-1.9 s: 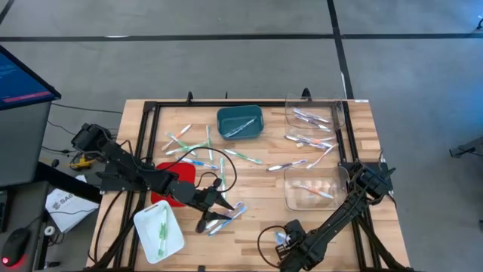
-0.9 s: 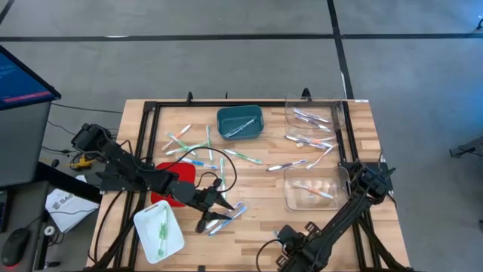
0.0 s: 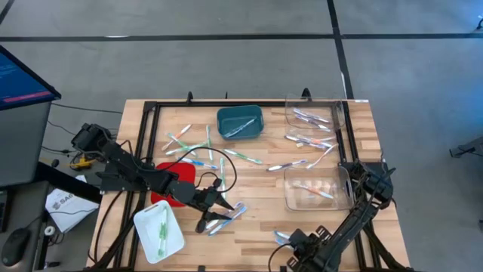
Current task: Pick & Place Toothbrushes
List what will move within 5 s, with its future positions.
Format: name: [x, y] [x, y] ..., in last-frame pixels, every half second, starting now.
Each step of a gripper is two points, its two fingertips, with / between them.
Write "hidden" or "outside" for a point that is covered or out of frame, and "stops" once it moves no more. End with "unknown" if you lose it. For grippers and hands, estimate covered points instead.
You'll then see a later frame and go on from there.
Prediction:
blue and white toothbrush: [295, 243] [295, 243] [295, 243] [295, 243] [297, 239] [290, 233] [279, 227] [267, 224] [255, 222] [241, 218] [236, 219]
robot's left gripper: [234, 211]/[231, 219] [234, 211]/[231, 219] [234, 211]/[231, 219] [234, 210]/[231, 219] [234, 210]/[231, 219] [234, 210]/[231, 219] [233, 209]/[231, 217] [228, 208]/[226, 216] [223, 211]/[222, 218] stops
robot's right gripper: [302, 248]/[307, 242] [302, 246]/[306, 242] [299, 246]/[304, 240] [299, 244]/[303, 240] [301, 241]/[301, 240] [300, 232]/[300, 232] [284, 229]/[284, 229] [277, 225]/[277, 225] [260, 222]/[260, 222] [246, 215]/[246, 215] [243, 218]/[243, 218]

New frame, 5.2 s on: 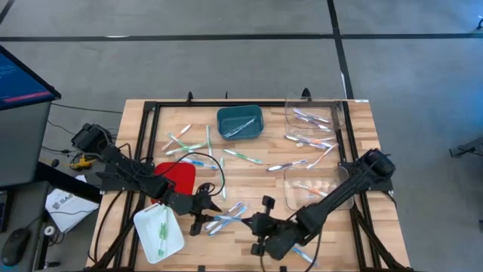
blue and white toothbrush: [236, 219] [245, 211] [250, 209] [250, 206] [246, 204] [245, 201] [245, 201] [245, 200] [245, 199] [227, 166] [238, 131]
robot's left gripper: [221, 212]/[220, 220] [226, 201]/[225, 209] [229, 192]/[228, 201] [239, 194]/[237, 206] [243, 187]/[241, 204] [245, 190]/[242, 207] [251, 191]/[248, 207] [250, 197]/[249, 200] [249, 200]/[249, 201] [233, 165]/[233, 166] [241, 131]/[241, 132]
robot's right gripper: [242, 220]/[242, 220] [246, 208]/[246, 208] [251, 203]/[251, 203] [248, 205]/[248, 205] [247, 202]/[247, 202] [246, 201]/[246, 201] [246, 200]/[246, 200] [246, 200]/[246, 200] [246, 202]/[246, 193] [245, 202]/[245, 186] [255, 204]/[254, 188]

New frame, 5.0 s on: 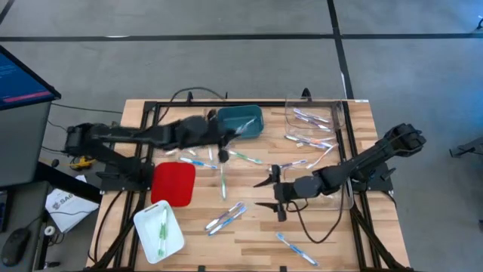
blue and white toothbrush: [238, 131] [245, 106] [242, 102] [243, 108] [241, 118] [242, 119] stops
robot's left gripper: [241, 131]/[241, 132] [249, 106]/[249, 106] [249, 99]/[249, 99] [246, 109]/[246, 109] [246, 119]/[246, 120] [245, 119]/[245, 120] stops
robot's right gripper: [255, 204]/[254, 188] [257, 185]/[252, 172] [256, 166]/[252, 153] [259, 164]/[256, 150] [261, 167]/[258, 154] [262, 168]/[260, 153] [270, 164]/[268, 150] stops

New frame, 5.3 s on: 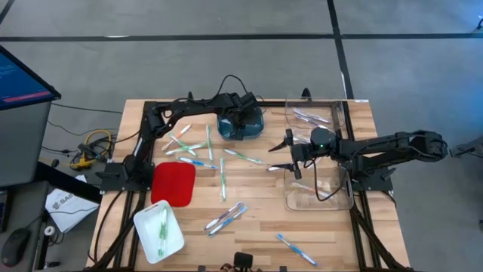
robot's left gripper: [243, 125]/[243, 125] [242, 126]/[242, 127] [243, 125]/[243, 126] [243, 123]/[242, 126] [242, 120]/[241, 124] [244, 125]/[242, 129] [244, 124]/[242, 128] [247, 116]/[247, 121] [243, 129]/[243, 135] [235, 151]/[233, 157] [221, 163]/[219, 168]
robot's right gripper: [271, 165]/[268, 152] [271, 165]/[268, 151] [271, 165]/[268, 151] [271, 165]/[268, 151] [271, 166]/[268, 152] [271, 166]/[268, 152] [271, 166]/[268, 153] [271, 169]/[268, 155] [273, 171]/[269, 156] [264, 163]/[259, 148] [276, 184]/[268, 168]

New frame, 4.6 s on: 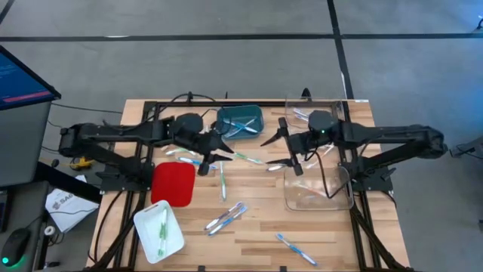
robot's left gripper: [234, 153]/[233, 159] [219, 166]/[217, 172] [209, 182]/[205, 188] [215, 186]/[211, 192] [217, 186]/[214, 192] [222, 164]/[221, 169] [206, 139]/[208, 143] [195, 144]/[197, 148] stops
robot's right gripper: [266, 165]/[261, 149] [278, 189]/[269, 174] [286, 204]/[274, 189] [283, 211]/[272, 196] [271, 225]/[259, 213] [270, 204]/[259, 192] [254, 160]/[248, 145] [254, 151]/[249, 137] stops

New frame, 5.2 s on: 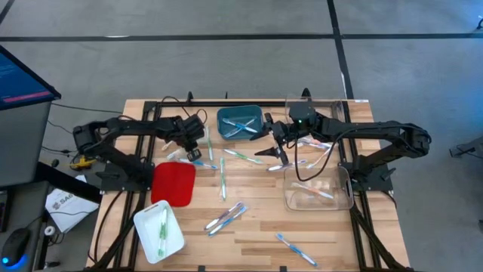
green and white toothbrush: [186, 147] [186, 144] [196, 142] [207, 141] [217, 140] [221, 141] [221, 144] [221, 144] [220, 148] [218, 152] [217, 155]
robot's left gripper: [194, 145]/[195, 146] [197, 139]/[198, 140] [207, 137]/[207, 138] [221, 138]/[221, 139] [227, 137]/[227, 138] [227, 140]/[227, 141] [227, 141]/[227, 143] [227, 142]/[227, 143] [227, 142]/[227, 143] [228, 137]/[227, 146] [215, 128]/[214, 139]
robot's right gripper: [254, 154]/[250, 141] [254, 159]/[249, 145] [254, 168]/[248, 154] [254, 165]/[248, 150] [252, 162]/[246, 147] [239, 153]/[236, 138] [225, 153]/[222, 138] [216, 154]/[214, 140] [216, 150]/[215, 147] [216, 149]/[216, 149] [219, 159]/[219, 159]

